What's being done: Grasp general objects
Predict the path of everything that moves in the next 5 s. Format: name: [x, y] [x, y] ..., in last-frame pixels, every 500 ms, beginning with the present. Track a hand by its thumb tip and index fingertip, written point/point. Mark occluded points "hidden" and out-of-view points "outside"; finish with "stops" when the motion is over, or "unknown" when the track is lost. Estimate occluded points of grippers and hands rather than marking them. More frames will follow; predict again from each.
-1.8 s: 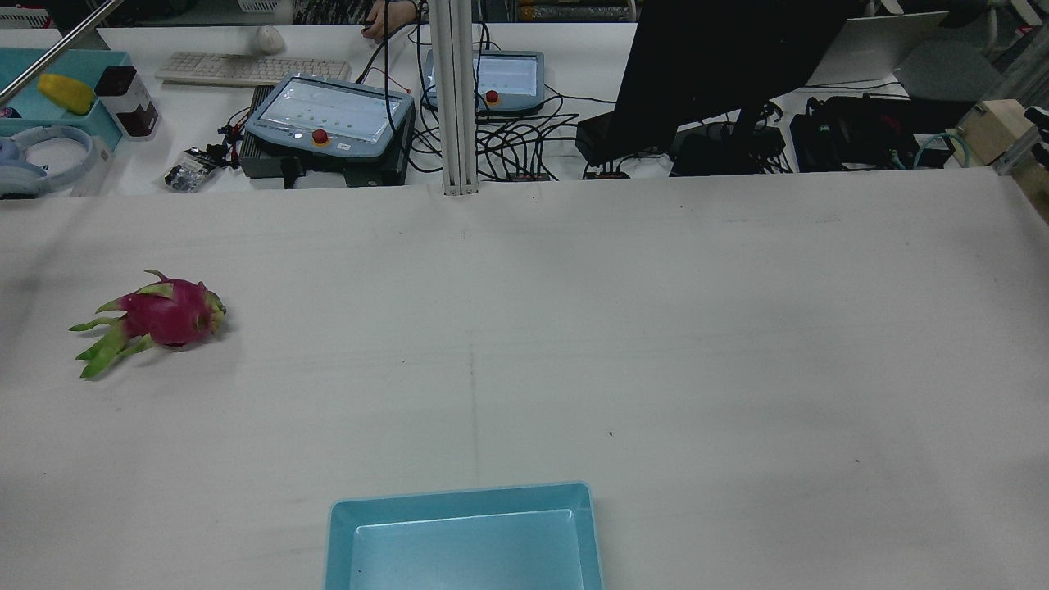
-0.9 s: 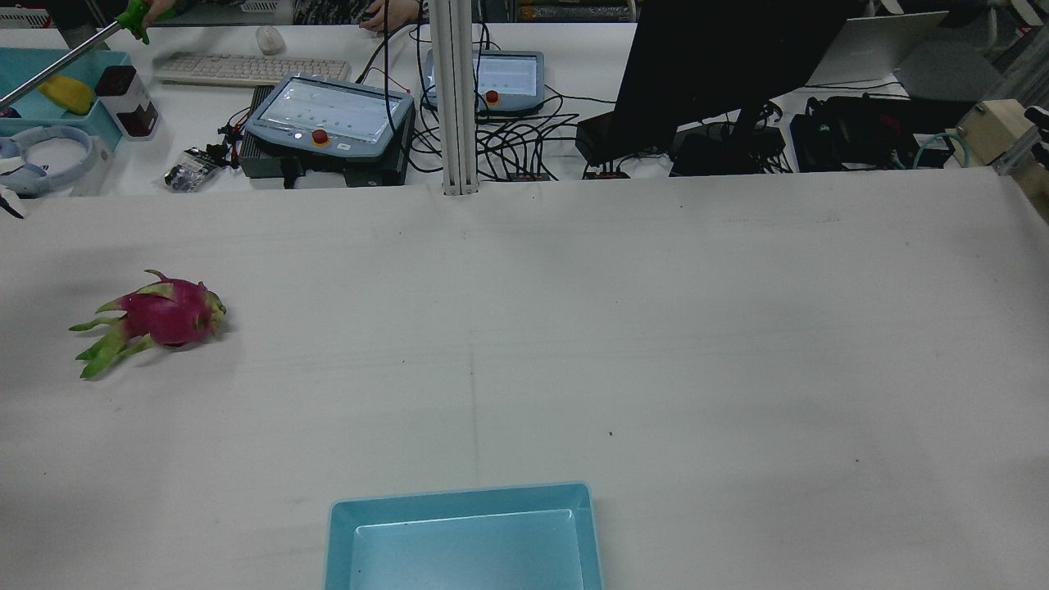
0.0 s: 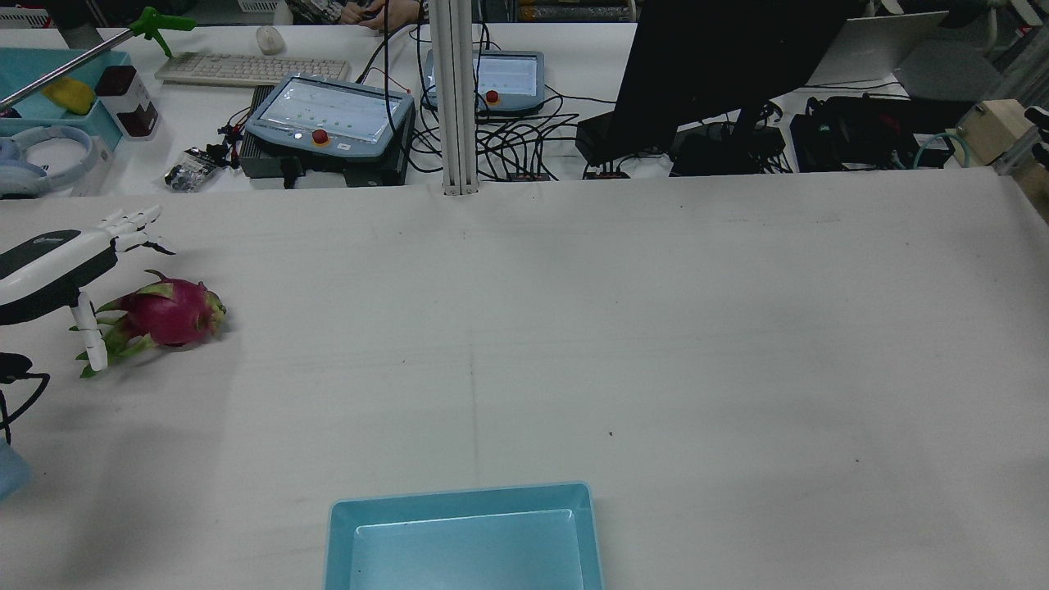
pink dragon fruit: [161, 318] [161, 318] [161, 318] [161, 318] [161, 319] [167, 325] [174, 331] [175, 330] [175, 325] [195, 316] [292, 318]
white five-fingered robot hand: [100, 369]/[174, 254] [115, 374]/[185, 262] [126, 378]/[189, 268] [134, 380]/[192, 273] [136, 379]/[189, 280] [140, 378]/[183, 293] [140, 387]/[191, 300] [133, 384]/[192, 299] [110, 369]/[193, 293] [122, 362]/[216, 285] [211, 359]/[322, 285]

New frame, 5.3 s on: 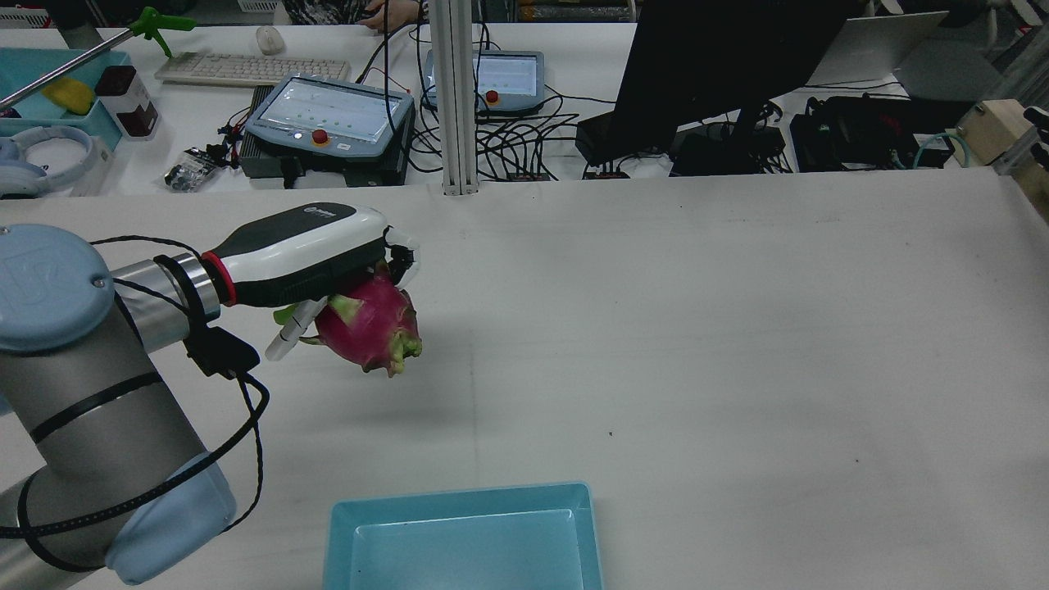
pink dragon fruit: [359, 320] [453, 434] [462, 525] [465, 573] [479, 585] [497, 583] stops
white five-fingered robot hand: [272, 357]/[395, 287] [354, 459]/[491, 398] [358, 537]/[504, 497] [365, 578]/[510, 566] [384, 588]/[527, 580] [408, 588]/[548, 570] [380, 548]/[529, 495] [297, 409]/[440, 320] [167, 199]/[276, 116] [87, 116]/[180, 26] outside

